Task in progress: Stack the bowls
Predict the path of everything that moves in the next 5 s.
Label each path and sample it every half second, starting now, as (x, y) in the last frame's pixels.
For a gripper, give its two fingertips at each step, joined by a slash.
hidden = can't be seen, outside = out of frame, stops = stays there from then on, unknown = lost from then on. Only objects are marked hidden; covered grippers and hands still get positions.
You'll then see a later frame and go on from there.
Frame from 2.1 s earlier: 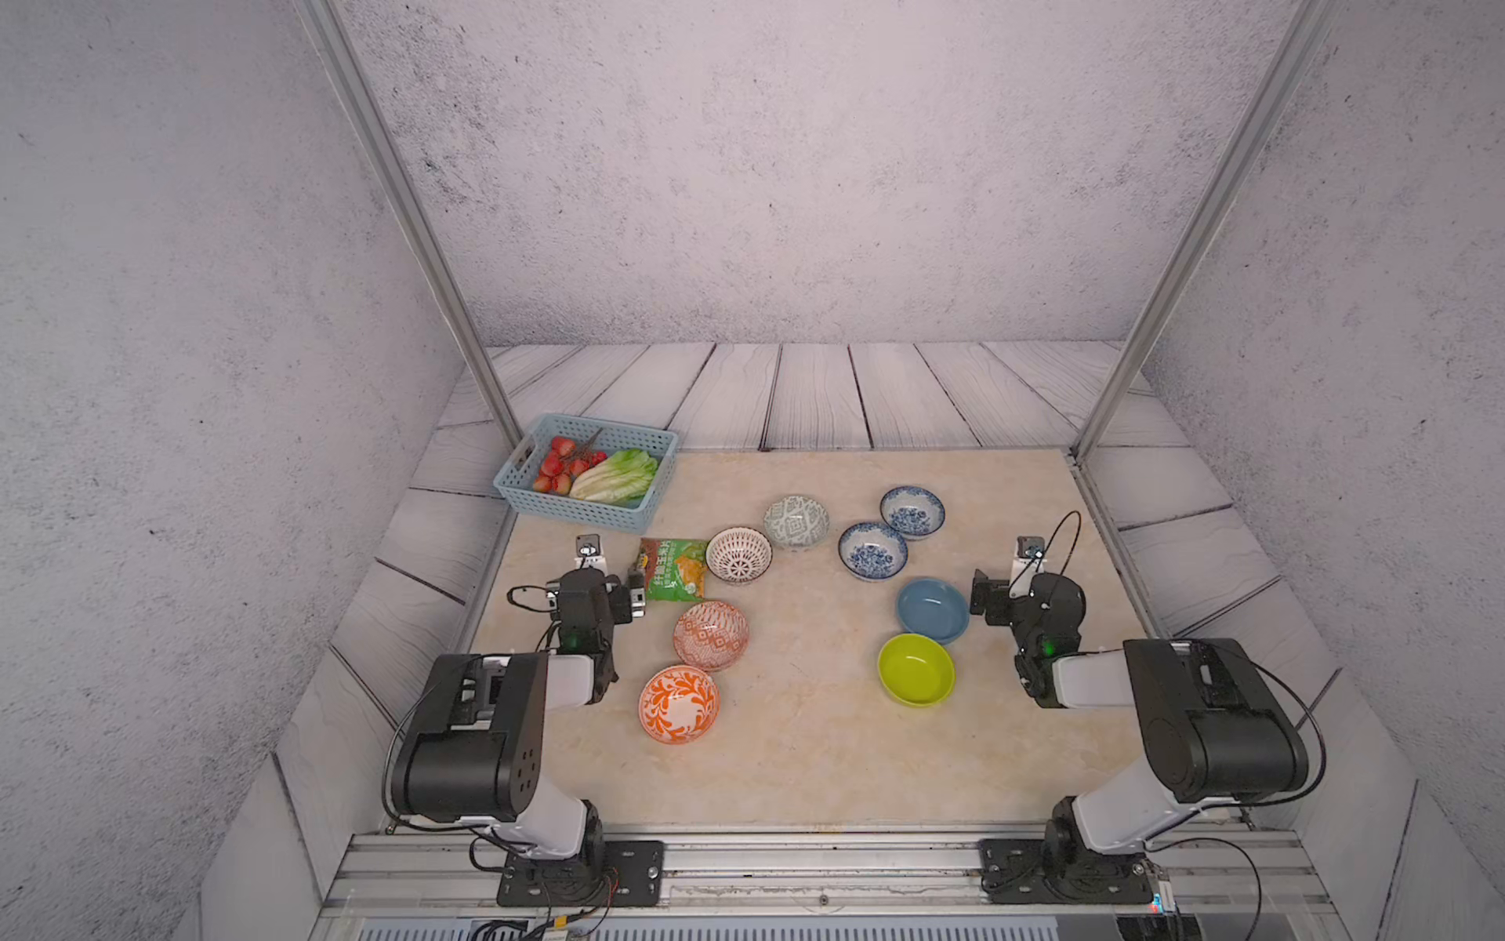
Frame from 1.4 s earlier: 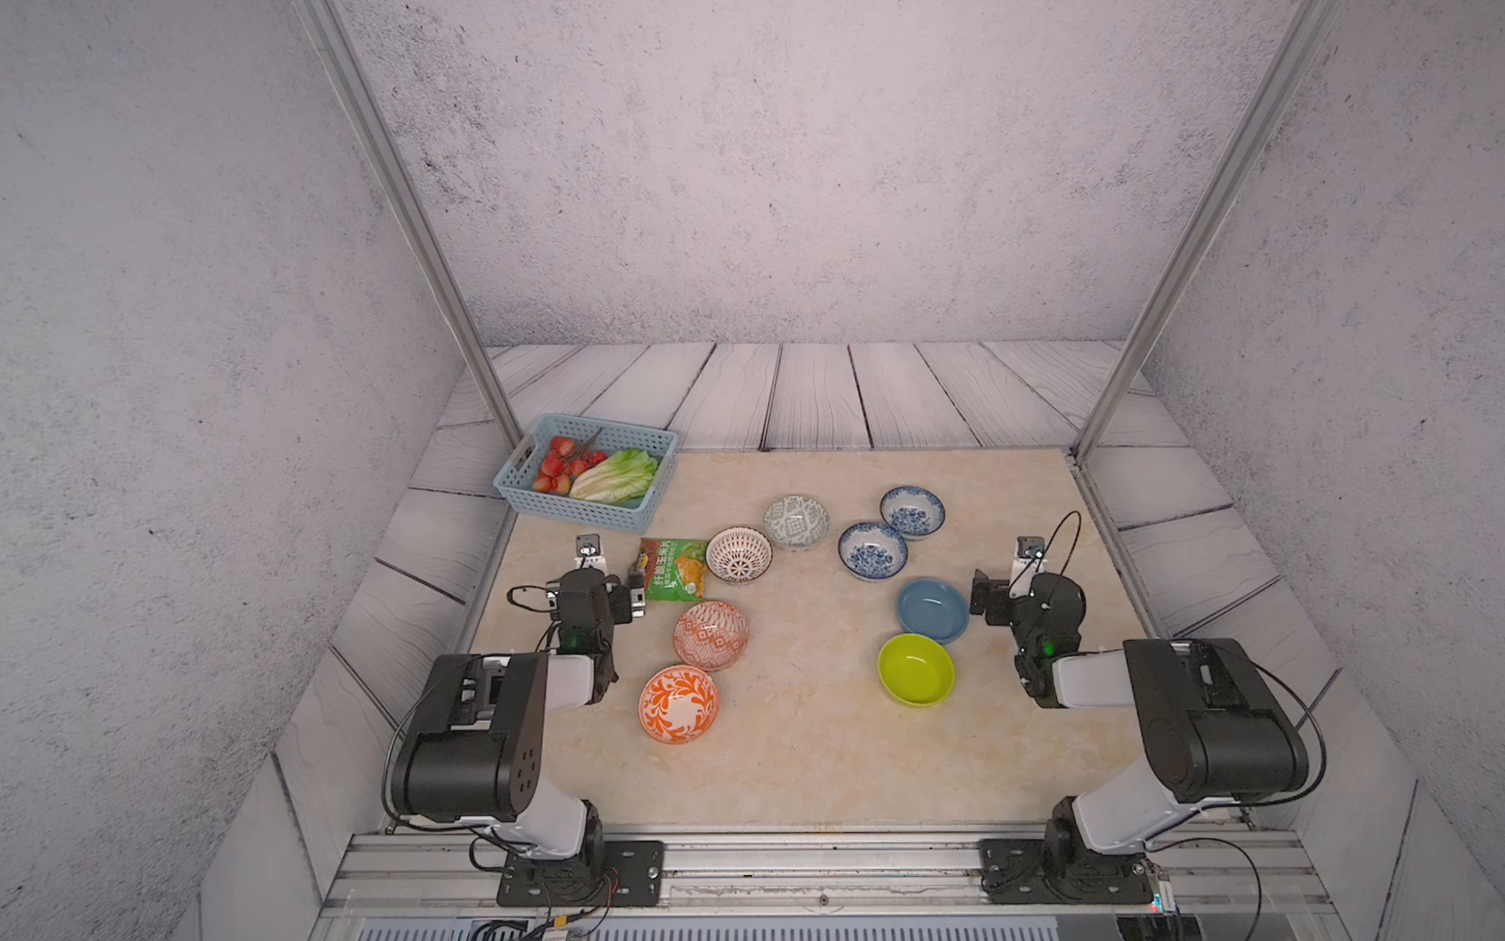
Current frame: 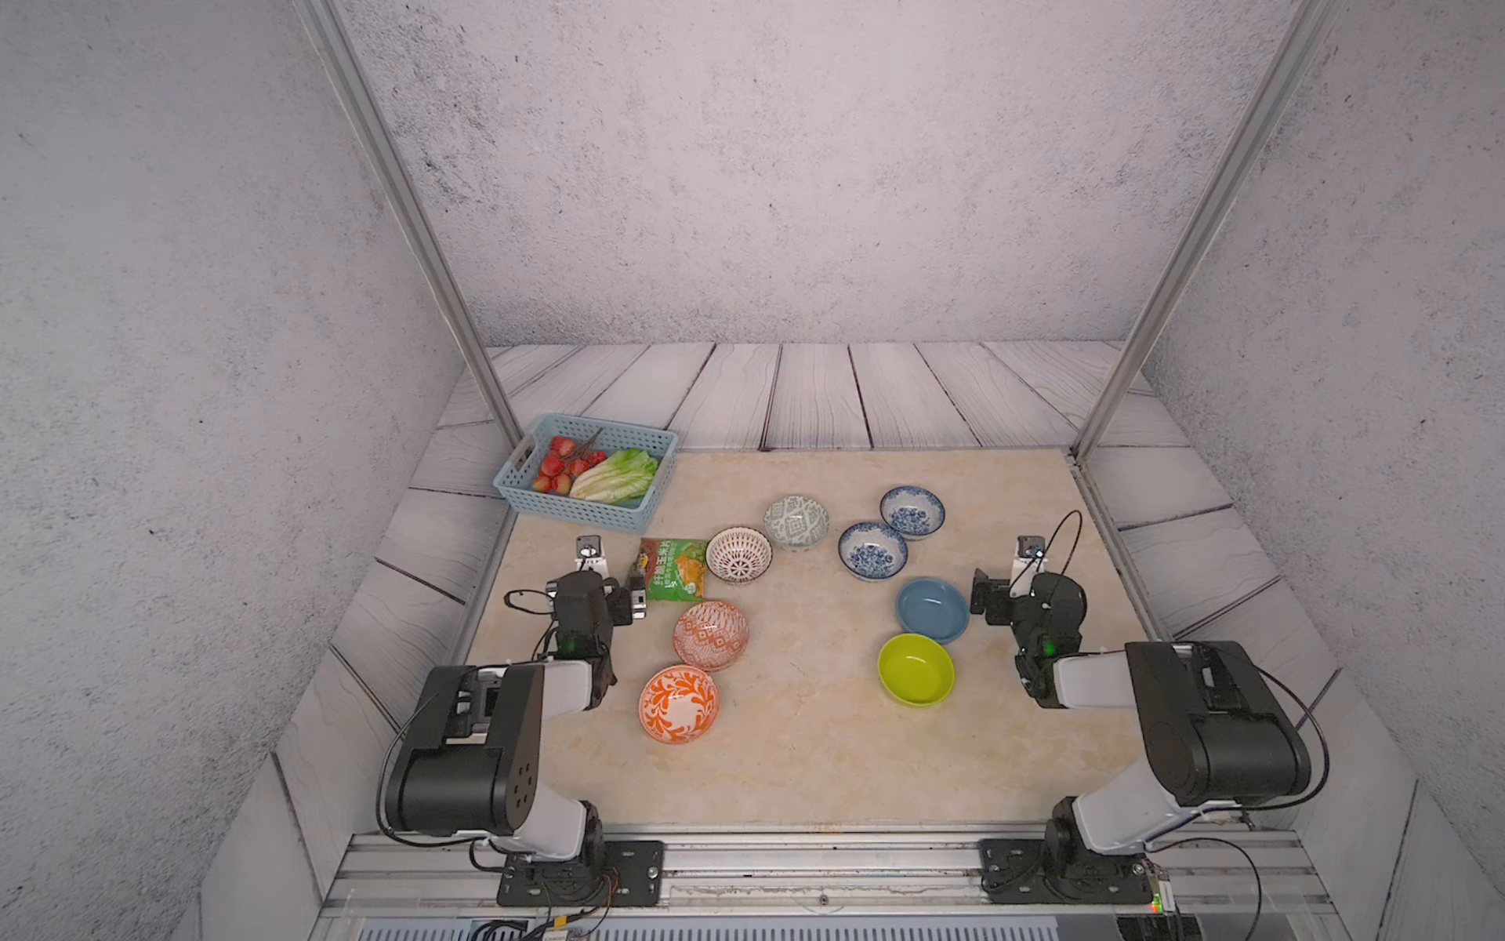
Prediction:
robot's left gripper: (571, 578)/(630, 572) (527, 537)/(586, 510) (593, 549)/(651, 527) (673, 582)/(701, 574) (695, 563)/(718, 556) (707, 570)/(714, 568) (715, 568)/(718, 567) (726, 572)/(728, 572) (714, 582)/(737, 576) (713, 494)/(754, 484) (730, 524)/(768, 516)
robot's right gripper: (978, 573)/(1036, 574) (995, 516)/(1058, 530) (878, 566)/(926, 581) (865, 582)/(912, 593) stops

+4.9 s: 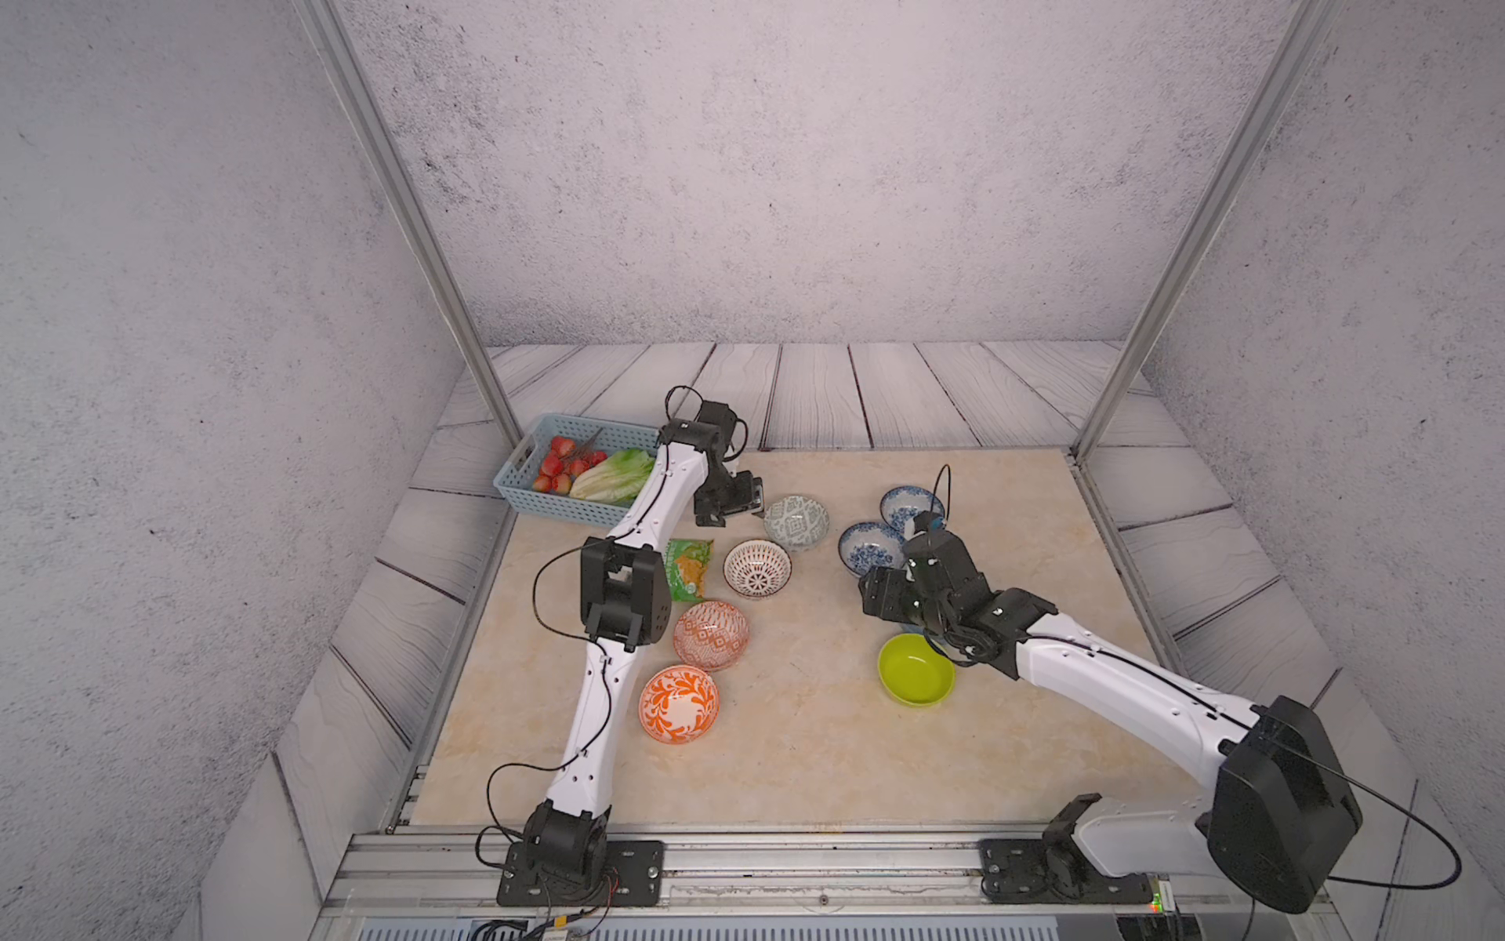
grey-green patterned bowl: (795, 520) (795, 520) (795, 520) (795, 520) (795, 520) (793, 517) (778, 506) (754, 492) (747, 537) (750, 544) (755, 546)
robot's left gripper: (727, 523)/(765, 515) (748, 518)/(777, 514) (759, 524)/(774, 523) (760, 524)/(772, 523) (763, 522)/(774, 521) (769, 526)/(773, 526) (750, 510)/(753, 510) (725, 487)/(728, 486) (713, 553)/(717, 552) stops

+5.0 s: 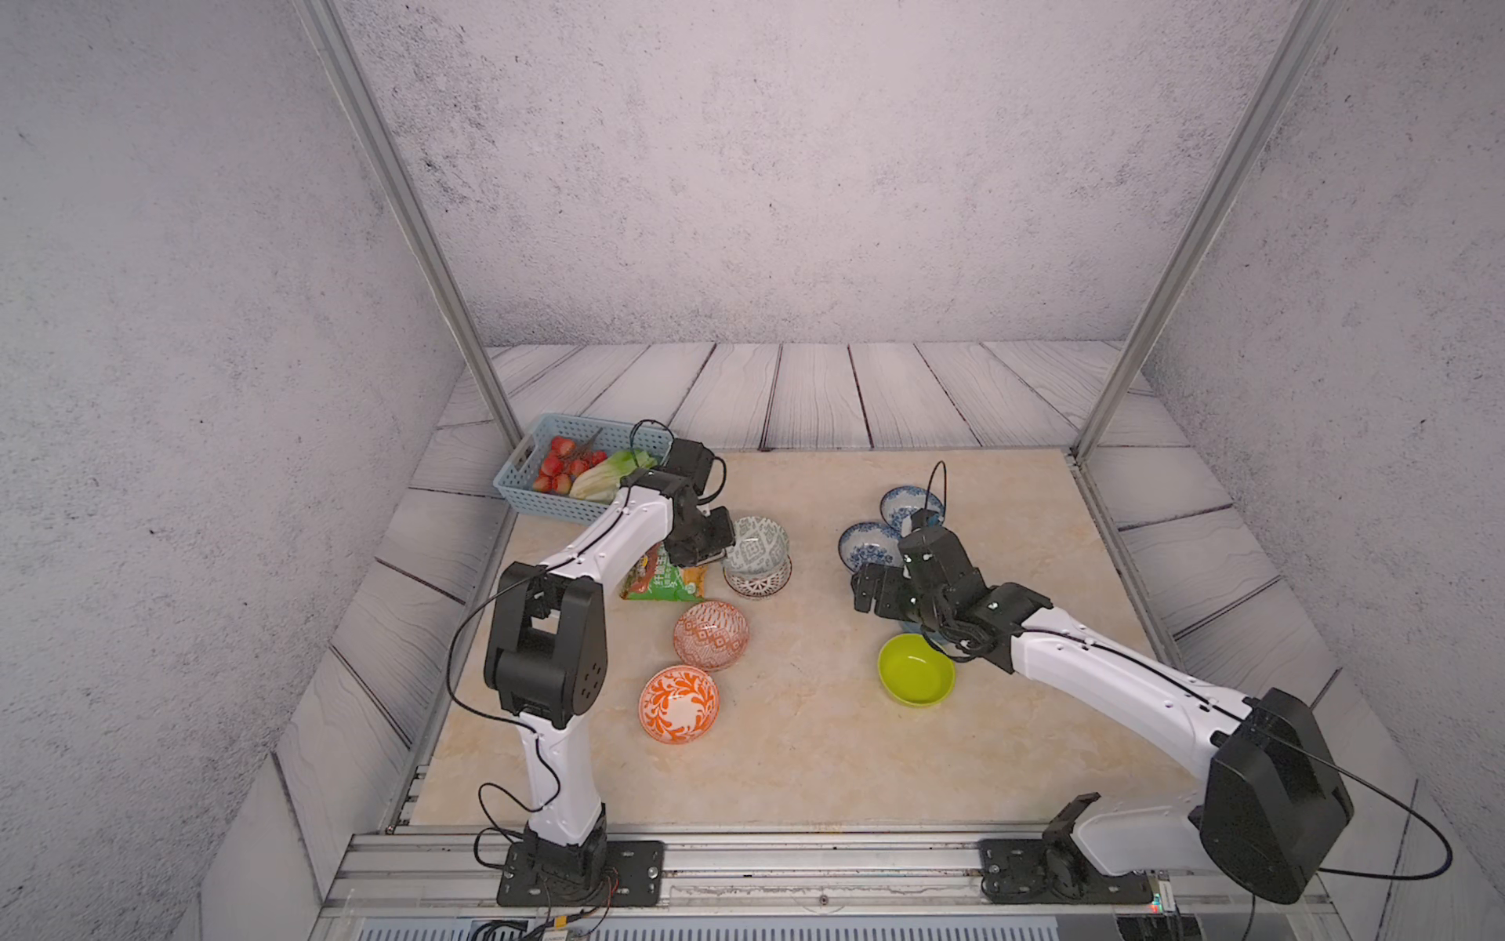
robot's left gripper: (723, 557)/(726, 555) (723, 568)/(726, 567) (722, 568)/(725, 567) (728, 568)/(732, 567) (727, 570)/(731, 569) (723, 570)/(736, 567) (726, 566)/(728, 565) (728, 566)/(730, 566) (731, 568)/(734, 567) (732, 569)/(735, 568) (696, 580)/(748, 561)

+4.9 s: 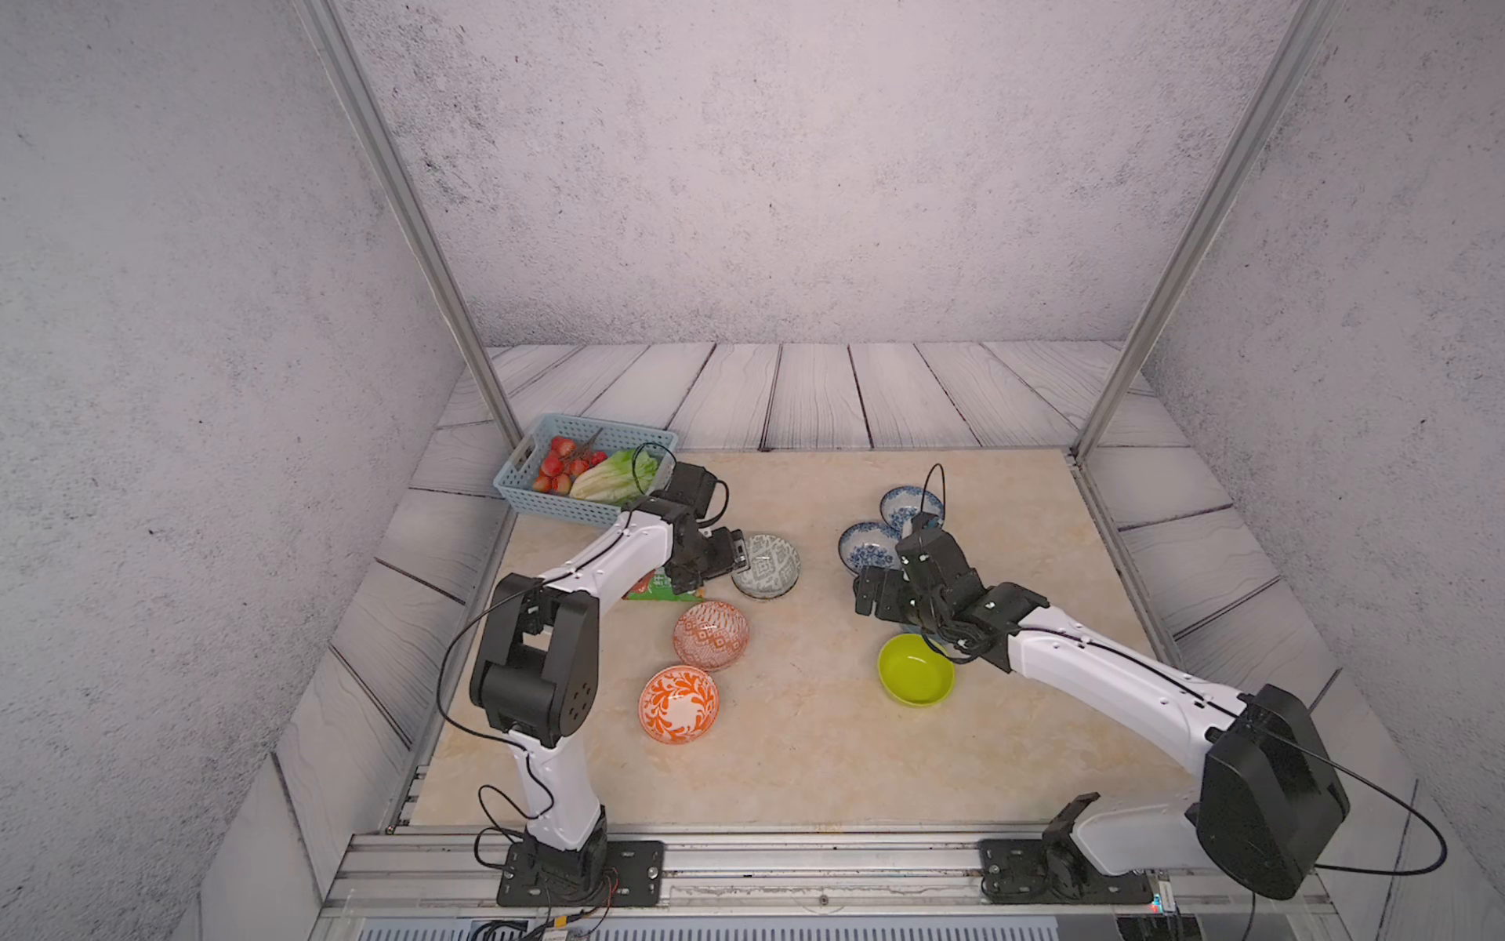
blue and white floral bowl: (872, 550) (872, 550) (872, 550) (872, 550) (867, 555) (859, 562) (852, 567) (845, 570) stops
robot's right gripper: (855, 584)/(912, 594) (882, 557)/(935, 577) (905, 526)/(945, 547) (895, 548)/(921, 561) (900, 557)/(905, 559) (894, 559)/(895, 560) (875, 580)/(876, 580) (871, 581)/(872, 581) (867, 579)/(868, 579) (860, 577)/(875, 582) (873, 556)/(895, 564)

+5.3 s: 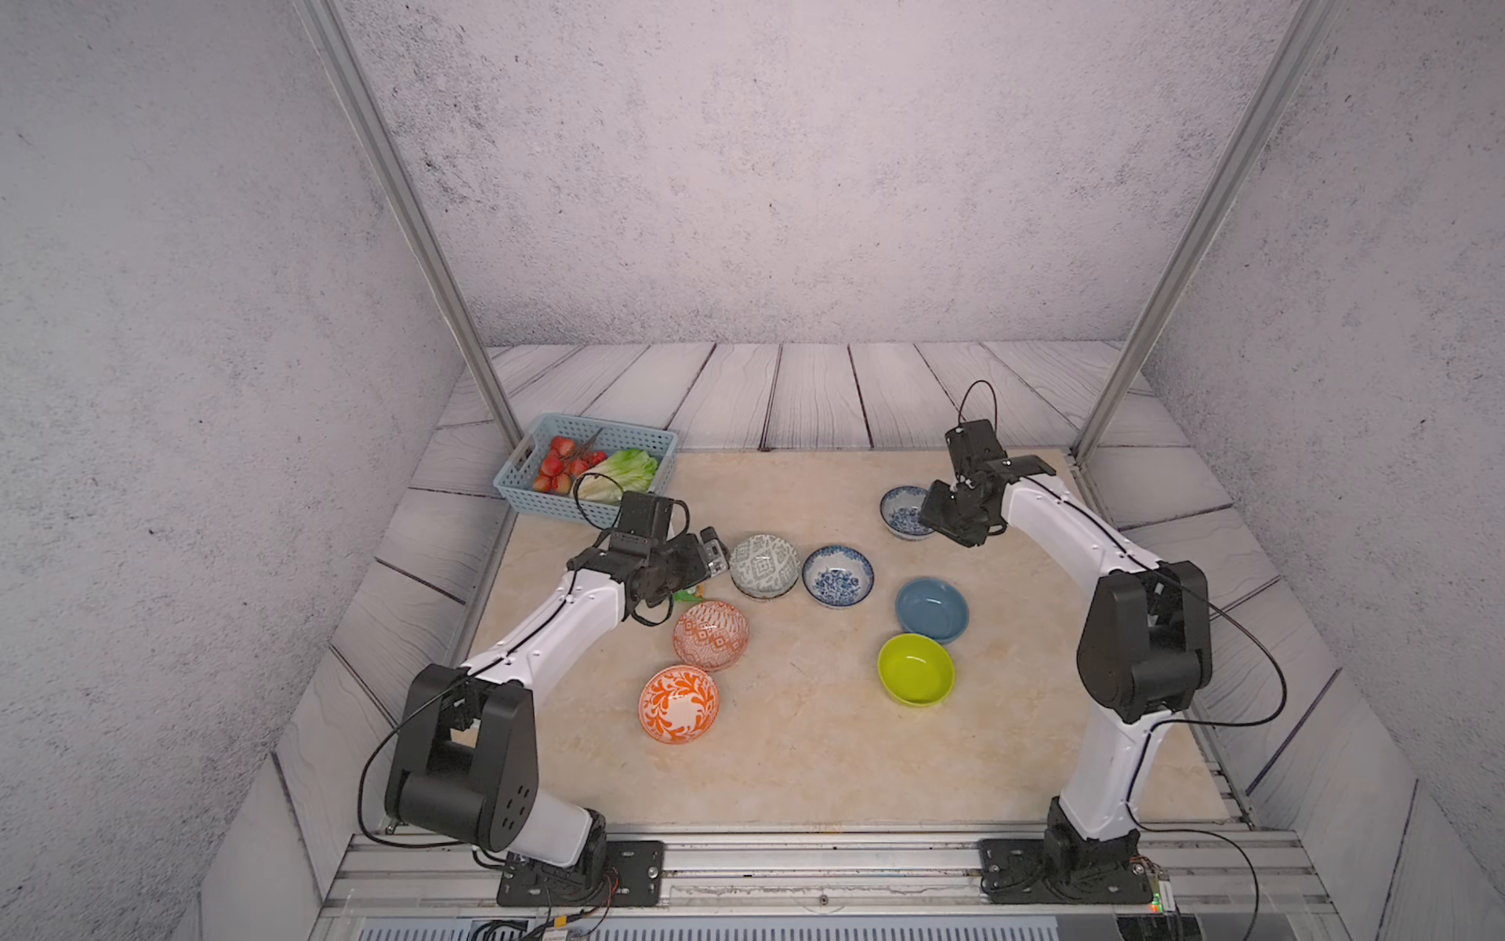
blue and white floral bowl: (912, 510) (912, 510) (912, 510) (912, 510) (910, 513) (906, 517) (902, 514) (869, 518) (851, 534) (840, 551) (835, 560)
robot's right gripper: (919, 521)/(943, 533) (939, 502)/(963, 515) (933, 520)/(951, 529) (930, 524)/(942, 531) (929, 528)/(938, 533) (929, 528)/(930, 529) (925, 530)/(927, 530) (897, 519)/(898, 520) (862, 555)/(864, 555) stops

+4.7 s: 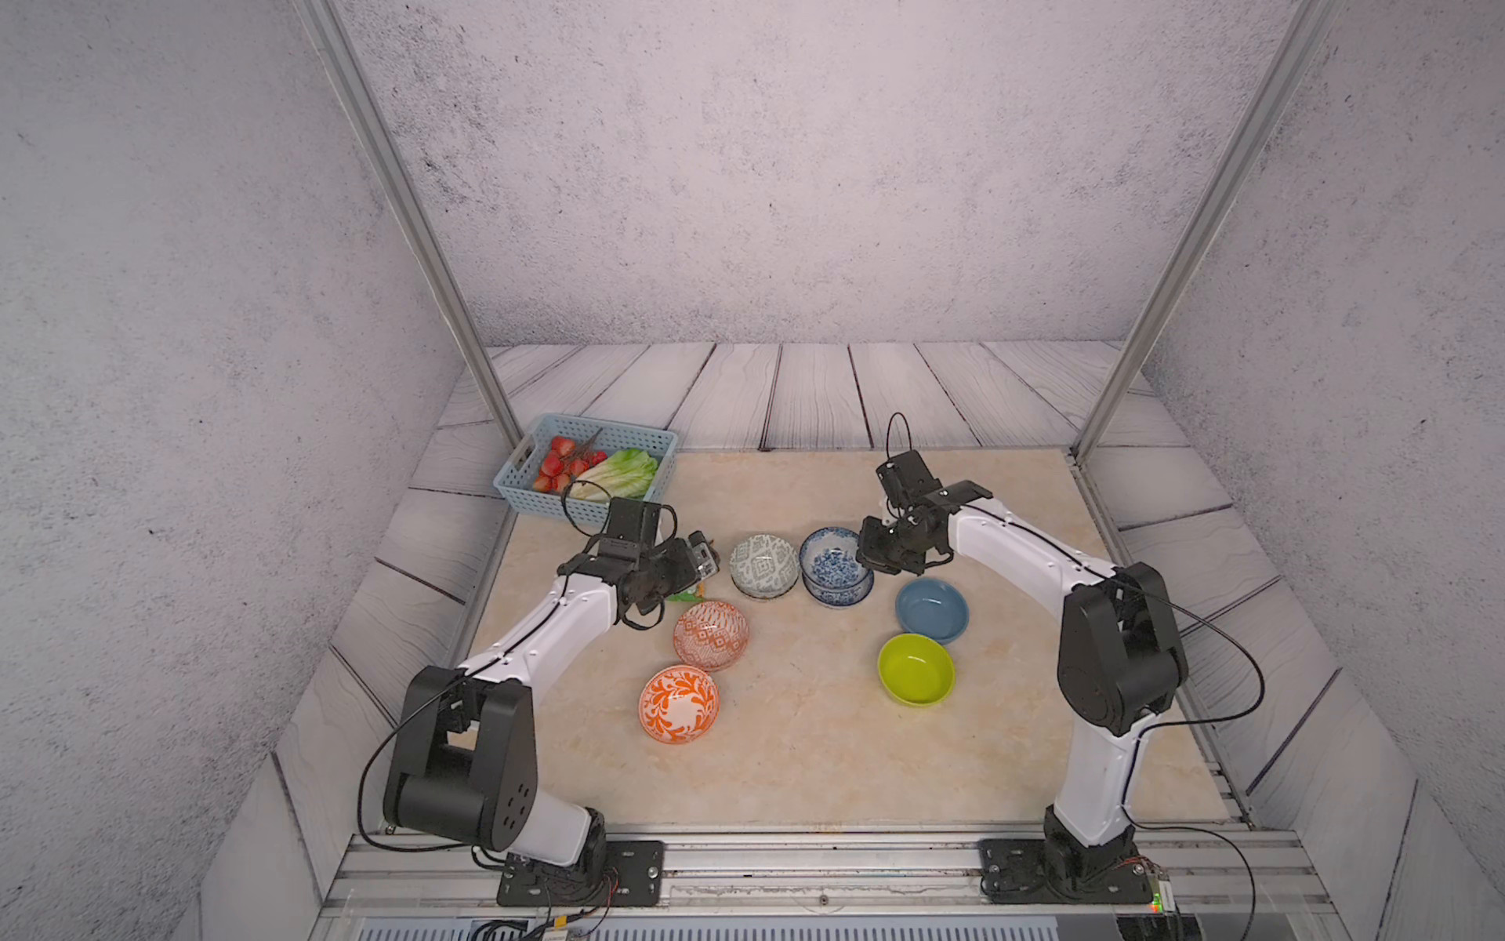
robot's left gripper: (670, 586)/(717, 557) (670, 586)/(717, 557) (670, 586)/(717, 557) (670, 586)/(717, 557) (670, 586)/(717, 557) (670, 586)/(717, 557) (670, 586)/(717, 557) (670, 587)/(716, 559) (664, 603)/(710, 574) (656, 624)/(703, 595) (665, 634)/(700, 614)
robot's right gripper: (863, 563)/(864, 563) (863, 567)/(865, 567) (864, 571)/(866, 572) (862, 574)/(866, 575) (858, 572)/(873, 575) (866, 564)/(870, 565) (867, 570)/(869, 571) (863, 569)/(871, 572) (862, 570)/(880, 574) (856, 590)/(916, 600) (857, 586)/(916, 596)

